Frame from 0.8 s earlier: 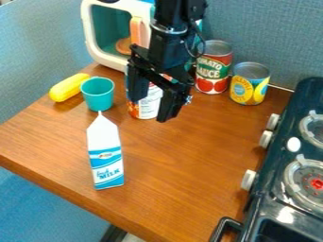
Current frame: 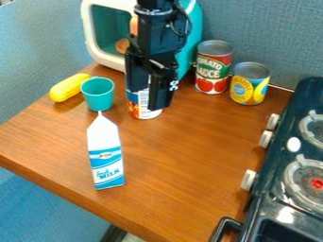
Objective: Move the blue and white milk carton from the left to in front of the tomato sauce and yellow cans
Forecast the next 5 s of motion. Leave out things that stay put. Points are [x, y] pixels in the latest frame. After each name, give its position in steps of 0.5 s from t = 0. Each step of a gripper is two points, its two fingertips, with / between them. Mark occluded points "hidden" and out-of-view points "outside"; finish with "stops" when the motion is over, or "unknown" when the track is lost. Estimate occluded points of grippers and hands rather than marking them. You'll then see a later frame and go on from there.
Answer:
blue and white milk carton: [105, 153] [105, 153] [105, 153] [105, 153] [106, 153] [112, 154] [137, 137] [167, 115] [197, 93] [213, 90] [221, 101]
black robot gripper: [135, 90]/[156, 109] [118, 95]/[132, 115] [101, 99]/[107, 122] [87, 105]/[87, 130] [92, 116]/[93, 140] [99, 131]/[103, 154] [123, 121]/[135, 139] [150, 104]/[173, 117] [177, 87]/[210, 95] [193, 86]/[229, 94] [202, 97]/[236, 107]

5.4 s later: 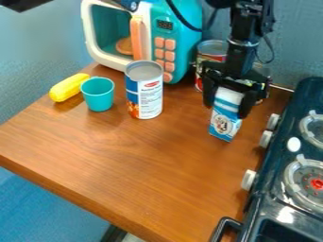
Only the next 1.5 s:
blue and white milk carton: [227, 110] [219, 105] stops
black robot gripper: [209, 106]/[242, 117] [200, 97]/[234, 104] [177, 83]/[214, 89] [115, 75]/[150, 86]

